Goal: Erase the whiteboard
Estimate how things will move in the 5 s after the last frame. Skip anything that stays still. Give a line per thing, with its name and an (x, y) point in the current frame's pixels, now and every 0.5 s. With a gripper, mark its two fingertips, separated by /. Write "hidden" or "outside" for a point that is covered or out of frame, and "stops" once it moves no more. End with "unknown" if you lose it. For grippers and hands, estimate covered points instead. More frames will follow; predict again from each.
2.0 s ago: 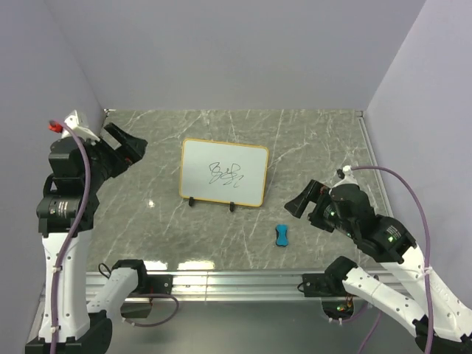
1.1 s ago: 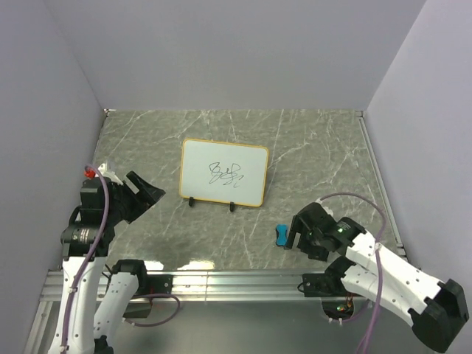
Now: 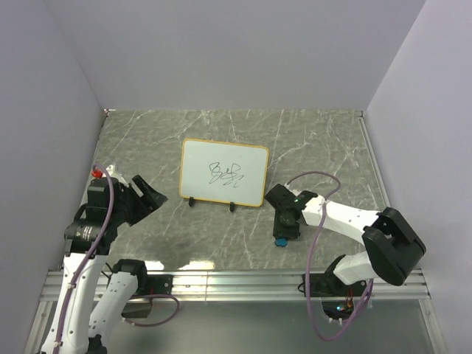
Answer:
blue eraser: (281, 235) (280, 235) (288, 240) (295, 247) (294, 246) (292, 246) (292, 246) (266, 219) (239, 192) (204, 168) (212, 186)
robot's left gripper: (149, 209)/(165, 197) (148, 193)/(167, 184) (165, 148)/(182, 144) (173, 134)/(182, 131) (180, 145)/(186, 142) (184, 155)/(190, 152) (199, 177)/(207, 174) (195, 192)/(201, 189) stops
robot's right gripper: (278, 237)/(285, 238) (277, 237)/(283, 238) (285, 241)/(291, 243) (292, 248)/(298, 250) (288, 245)/(294, 247) (286, 244)/(292, 246) (289, 247)/(296, 248) (286, 242)/(292, 244) (239, 195)/(245, 195) (200, 168)/(205, 169) (209, 187)/(215, 188)

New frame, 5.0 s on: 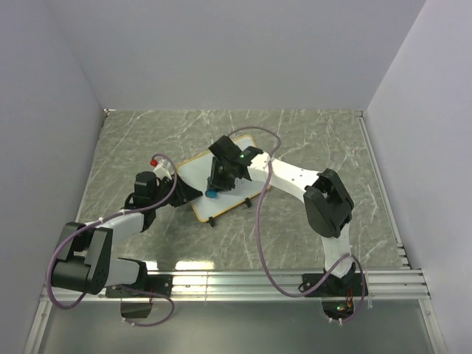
yellow-framed whiteboard: (224, 178) (224, 178) (226, 177) (226, 176) (227, 175) (229, 175) (229, 175) (226, 176) (218, 177) (214, 177) (214, 177)
blue eraser: (212, 187) (225, 207) (223, 180) (216, 159) (230, 194) (235, 202) (221, 168) (238, 186) (232, 179) (221, 159) (228, 166)
robot's left gripper: (197, 194)/(200, 193) (198, 194)/(201, 193) (200, 194)/(203, 193) (202, 194)/(204, 193) (203, 195)/(206, 194) (205, 195)/(208, 195) (206, 195)/(209, 195) (204, 200)/(207, 199) (200, 207)/(203, 207) stops
robot's right gripper: (211, 189)/(216, 190) (223, 210)/(229, 211) (221, 181)/(227, 181) (213, 160)/(219, 161) (227, 196)/(232, 197) (233, 204)/(238, 205) (216, 163)/(221, 164) (239, 192)/(244, 193) (229, 178)/(234, 179) (217, 158)/(222, 160) (228, 169)/(233, 171)

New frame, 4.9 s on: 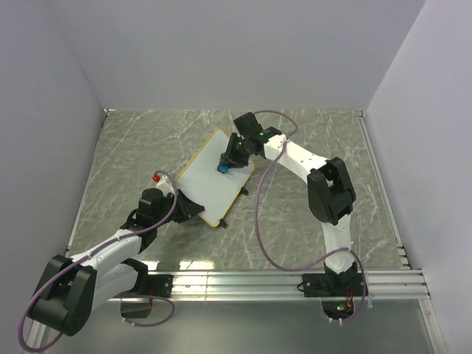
blue eraser: (225, 164) (241, 175) (219, 151) (226, 161) (244, 167) (199, 171) (225, 177) (237, 180) (249, 180) (270, 196) (269, 195)
robot's left gripper: (201, 208)/(203, 208) (202, 209)/(203, 208) (202, 208)/(203, 208) (202, 208)/(204, 208) (202, 209)/(204, 208) (202, 209)/(204, 208) (201, 209)/(203, 208) (190, 217)/(205, 212) (188, 215)/(204, 210) (183, 213)/(200, 207) (172, 197)/(191, 188)
robot's right gripper: (223, 165)/(228, 167) (238, 176)/(242, 178) (215, 151)/(220, 153) (224, 162)/(229, 165) (240, 168)/(245, 171) (196, 172)/(201, 173) (221, 178)/(226, 180) (237, 182)/(242, 184) (249, 178)/(254, 180) (265, 194)/(282, 199) (264, 179)/(280, 184)

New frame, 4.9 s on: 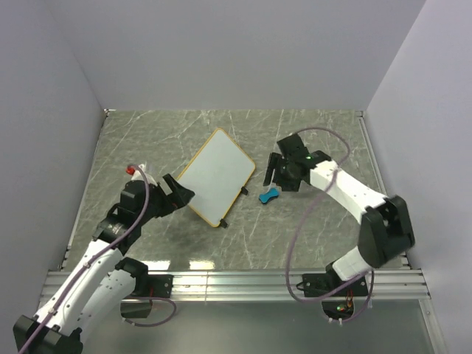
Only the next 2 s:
robot's left gripper: (173, 201)/(193, 192) (161, 177)/(184, 170) (159, 170)/(184, 165) (159, 163)/(184, 158) (149, 163)/(174, 159)
robot's right gripper: (265, 184)/(282, 189) (271, 175)/(290, 175) (291, 198)/(311, 197) (284, 193)/(305, 192) (284, 188)/(305, 185)

